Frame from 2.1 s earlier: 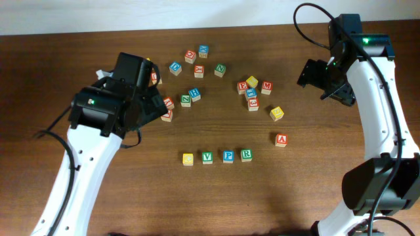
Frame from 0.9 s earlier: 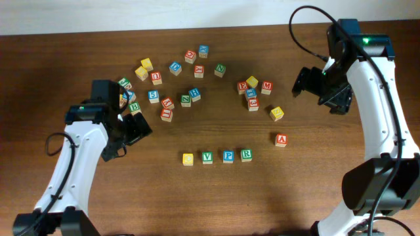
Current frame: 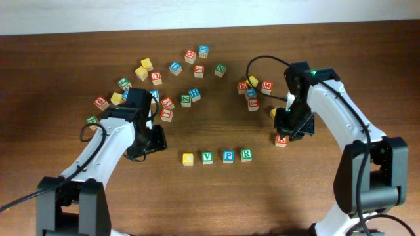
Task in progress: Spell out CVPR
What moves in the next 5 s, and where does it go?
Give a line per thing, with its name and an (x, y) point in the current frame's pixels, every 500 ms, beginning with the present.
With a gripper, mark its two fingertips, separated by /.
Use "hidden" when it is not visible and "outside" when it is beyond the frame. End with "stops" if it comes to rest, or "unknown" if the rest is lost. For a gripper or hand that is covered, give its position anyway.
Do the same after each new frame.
yellow C block: (188, 159) (188, 159) (188, 159) (189, 159) (194, 160) (197, 160) (197, 160) (197, 160) hidden hidden hidden
blue P block: (228, 157) (228, 157) (228, 157) (227, 157) (222, 158) (217, 159) stops
green R block: (246, 155) (246, 155) (245, 155) (238, 156) (232, 157) (226, 157) stops
robot's left gripper: (147, 152)/(162, 147) (153, 152)/(155, 151) (169, 159)/(169, 159) (178, 160)/(178, 160) (186, 160)/(186, 160) (189, 159)/(189, 159) (179, 163)/(179, 163) (194, 180)/(194, 180) (194, 172)/(194, 172) (195, 170)/(195, 170) (195, 159)/(195, 159)
robot's right gripper: (281, 138)/(284, 139) (261, 152)/(262, 152) (263, 157)/(263, 157) (245, 157)/(245, 157) (238, 158)/(239, 158) (232, 158)/(233, 158) (235, 157)/(235, 157) (254, 159)/(254, 159) stops

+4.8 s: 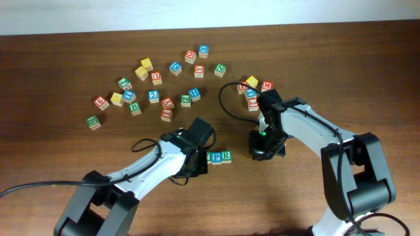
robot's left gripper: (194, 171)/(194, 171) (145, 147)/(145, 147) (108, 159)/(108, 159) (107, 159)/(107, 159) (107, 159)/(107, 159) (152, 154)/(152, 154) (188, 159)/(188, 159) (188, 158)/(188, 158) (181, 161)/(181, 161) (133, 146)/(167, 136) (132, 148)/(166, 138)
robot's right gripper: (254, 159)/(254, 159) (251, 164)/(251, 164) (217, 172)/(217, 172) (215, 170)/(215, 170) (212, 170)/(212, 170) (253, 153)/(253, 153) (239, 158)/(239, 158) (232, 160)/(232, 160) (243, 157)/(243, 157) (263, 166)/(279, 164) (256, 174)/(293, 170)

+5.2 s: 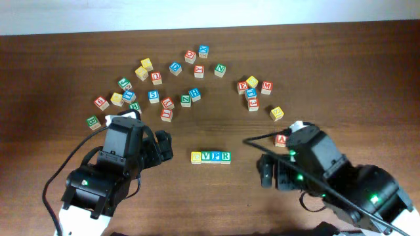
robot's left gripper: (132, 149)/(166, 138) (132, 149)/(166, 138) (132, 149)/(166, 138) (132, 149)/(166, 138) (132, 149)/(166, 138) (130, 157)/(165, 146) (125, 146)/(161, 152) (119, 146)/(155, 152) (106, 148)/(141, 147) (96, 153)/(132, 148) (96, 152)/(132, 148)
robot's right gripper: (258, 164)/(294, 163) (283, 146)/(317, 134) (283, 144)/(318, 133) (288, 145)/(322, 139) (294, 143)/(328, 140) stops

